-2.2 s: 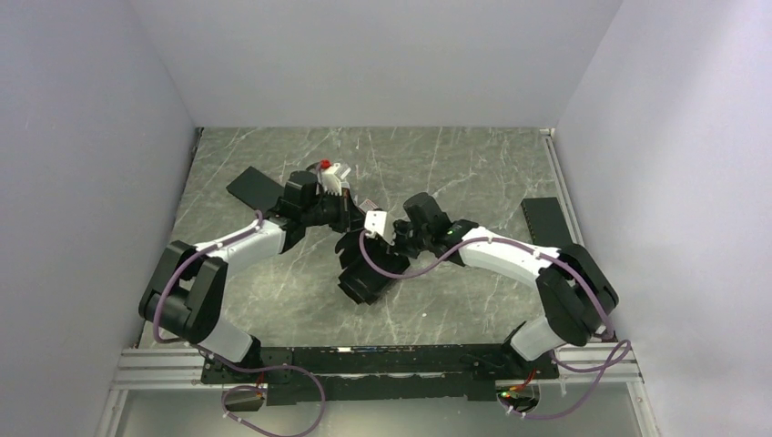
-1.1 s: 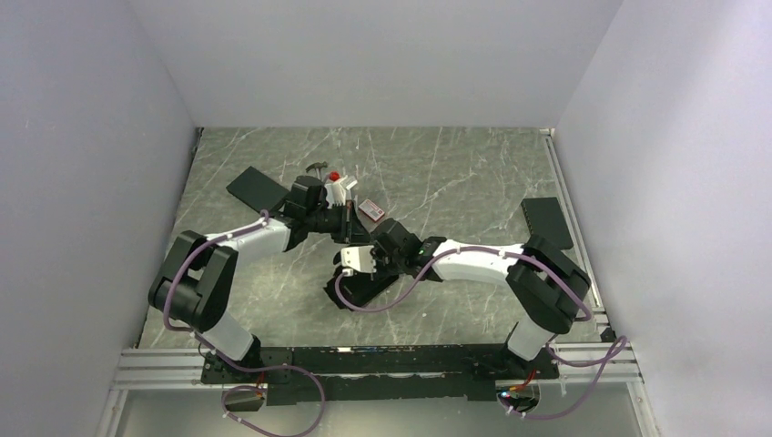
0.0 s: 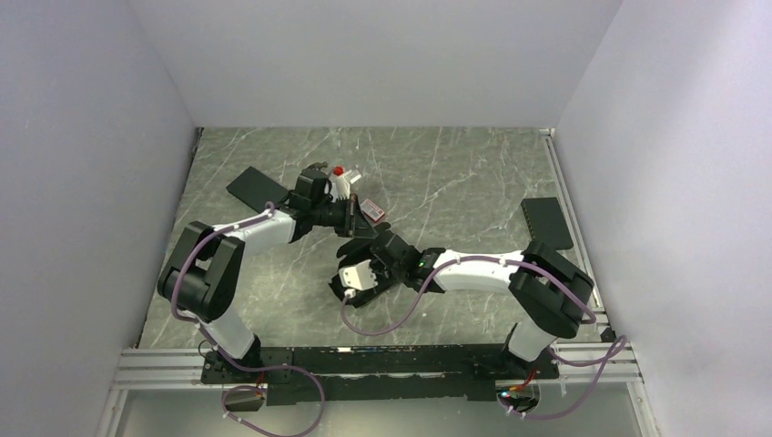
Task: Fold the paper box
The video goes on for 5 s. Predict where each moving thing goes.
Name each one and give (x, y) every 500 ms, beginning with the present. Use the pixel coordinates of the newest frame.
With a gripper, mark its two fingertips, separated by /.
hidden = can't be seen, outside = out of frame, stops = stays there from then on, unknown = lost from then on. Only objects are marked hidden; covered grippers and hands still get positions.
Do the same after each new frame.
black paper box: (363, 268) (363, 272) (364, 270) (366, 269) (368, 271) (373, 273) (377, 271) (380, 270) stops
robot's left gripper: (378, 236)/(378, 236) (364, 229)/(369, 229) (299, 208)/(325, 209) (316, 251)/(329, 260) (326, 269)/(331, 288) (362, 298)/(362, 324) (345, 266)/(358, 293) (335, 252)/(349, 284) (380, 323)/(378, 338) (385, 332)/(385, 352) (389, 305)/(399, 320)

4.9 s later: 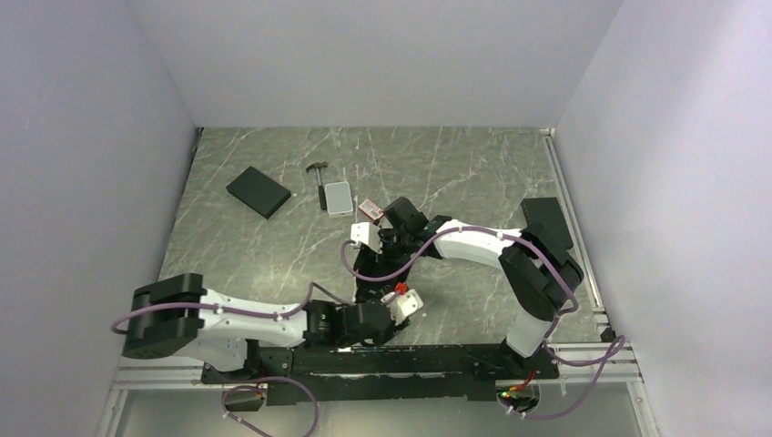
black paper box: (382, 268) (382, 267) (378, 264) (375, 262) (375, 260) (375, 260) (373, 260) (375, 256) (387, 245) stops
robot's left gripper: (390, 307)/(399, 322) (403, 287)/(415, 300) (391, 281)/(404, 292) (390, 278)/(407, 292) (336, 261)/(365, 266) (307, 269)/(333, 260) (317, 263)/(339, 253) (317, 256)/(337, 246) (321, 221)/(340, 225) (347, 225)/(359, 240) (377, 232)/(377, 232)
robot's right gripper: (386, 258)/(386, 258) (386, 259)/(386, 259) (388, 261)/(388, 261) (388, 261)/(388, 261) (390, 260)/(392, 251) (415, 229)/(425, 217) (411, 260)/(424, 260) (407, 257)/(407, 257) (423, 226)/(423, 226) (426, 234)/(426, 234) (427, 233)/(428, 232)

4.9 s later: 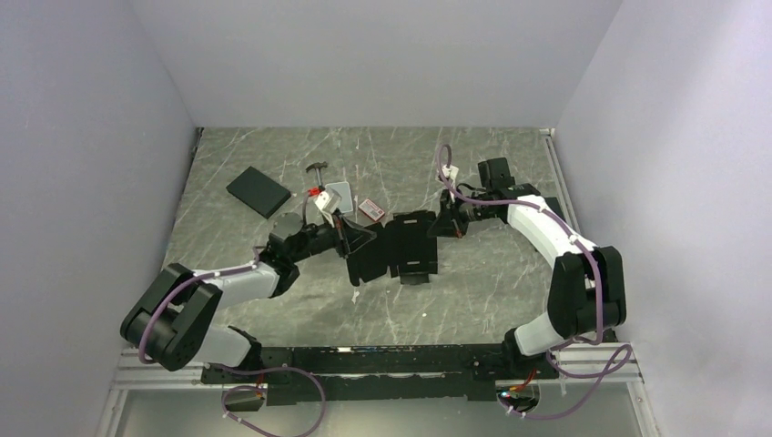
black paper box: (393, 246) (383, 245) (379, 245) (376, 245) (378, 250) (376, 252) (376, 255) (375, 258) (375, 259) (377, 252) (380, 249)
robot's left gripper: (376, 234)/(376, 234) (368, 232)/(368, 232) (366, 234)/(366, 234) (361, 230)/(361, 230) (361, 232)/(361, 232) (361, 233)/(361, 233) (363, 235)/(363, 235) (364, 235)/(364, 235) (367, 238)/(367, 238) (360, 235)/(360, 235) (362, 233)/(362, 233)
robot's right gripper: (427, 233)/(427, 233) (443, 226)/(447, 216) (431, 214)/(432, 213) (415, 222)/(416, 220) (413, 231)/(415, 228) (415, 239)/(417, 234) (411, 249)/(412, 243) (412, 259)/(412, 246) (405, 258)/(406, 244) (420, 249)/(425, 235) (414, 236)/(423, 224)

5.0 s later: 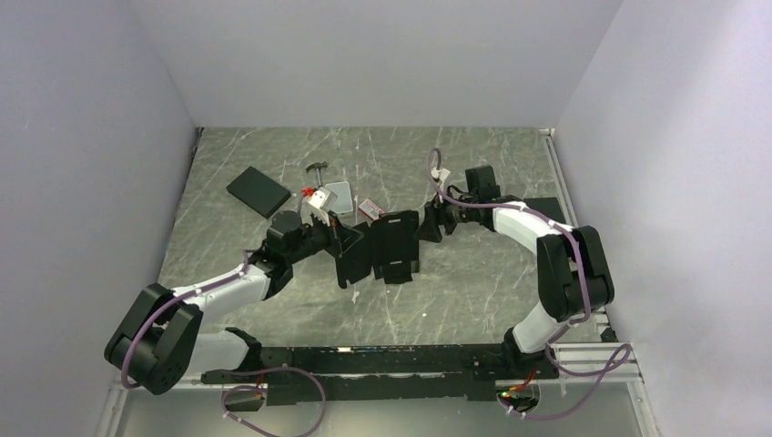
black paper box: (380, 249) (379, 242) (379, 237) (380, 233) (381, 233) (397, 239) (391, 234) (391, 224) (392, 224) (393, 219) (394, 209)
robot's left gripper: (362, 233)/(362, 233) (362, 229)/(362, 229) (361, 224)/(361, 224) (363, 220)/(363, 220) (371, 218)/(371, 218) (387, 218)/(387, 218) (378, 211)/(378, 211) (378, 203)/(378, 203) (379, 206)/(379, 206) (376, 205)/(381, 207) (343, 201)/(356, 206)
robot's right gripper: (414, 236)/(422, 224) (411, 227)/(411, 227) (405, 226)/(405, 226) (399, 228)/(399, 228) (397, 227)/(397, 227) (391, 241)/(392, 240) (440, 212)/(449, 200) (426, 221)/(436, 215) (424, 220)/(429, 218) (427, 215)/(427, 215) (431, 206)/(431, 206)

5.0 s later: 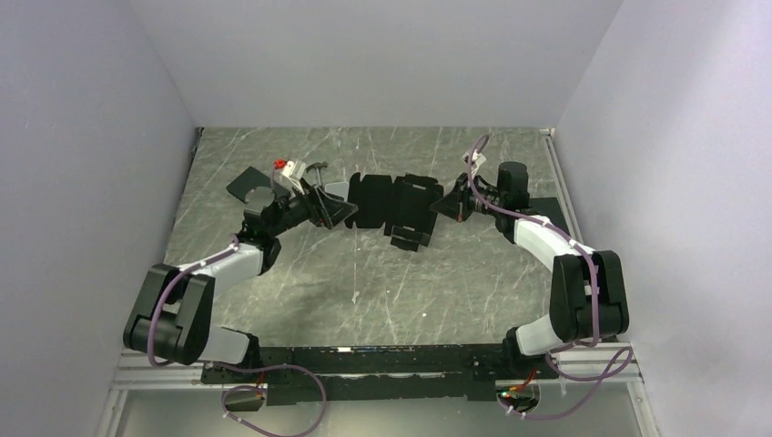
black paper box: (394, 208) (394, 208) (401, 211) (400, 219) (397, 224) (395, 225) (396, 225) (398, 226) (403, 232) stops
robot's left gripper: (342, 199)/(356, 206) (366, 205)/(375, 211) (388, 207)/(388, 207) (389, 216)/(389, 216) (389, 218)/(389, 218) (388, 218)/(388, 218) (391, 220)/(391, 220) (396, 222)/(396, 222) stops
robot's right gripper: (431, 206)/(431, 206) (429, 206)/(429, 206) (426, 207)/(426, 207) (420, 222)/(420, 222) (413, 231)/(416, 231) (402, 239)/(409, 240) (399, 244)/(409, 246) (412, 243)/(421, 242) (428, 252)/(428, 239) (434, 263)/(426, 248) (432, 258)/(429, 253)

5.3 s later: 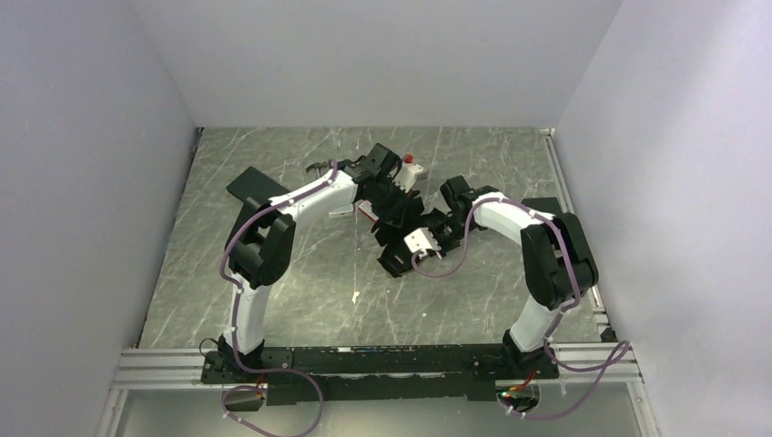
robot's right gripper: (428, 253)/(427, 252) (425, 257)/(424, 255) (424, 259)/(424, 258) (424, 260)/(424, 260) (423, 259)/(422, 259) (423, 261)/(422, 257) (421, 259)/(421, 256) (422, 258)/(421, 244) (441, 237)/(450, 230) (441, 237)/(451, 235) (444, 234)/(456, 233)

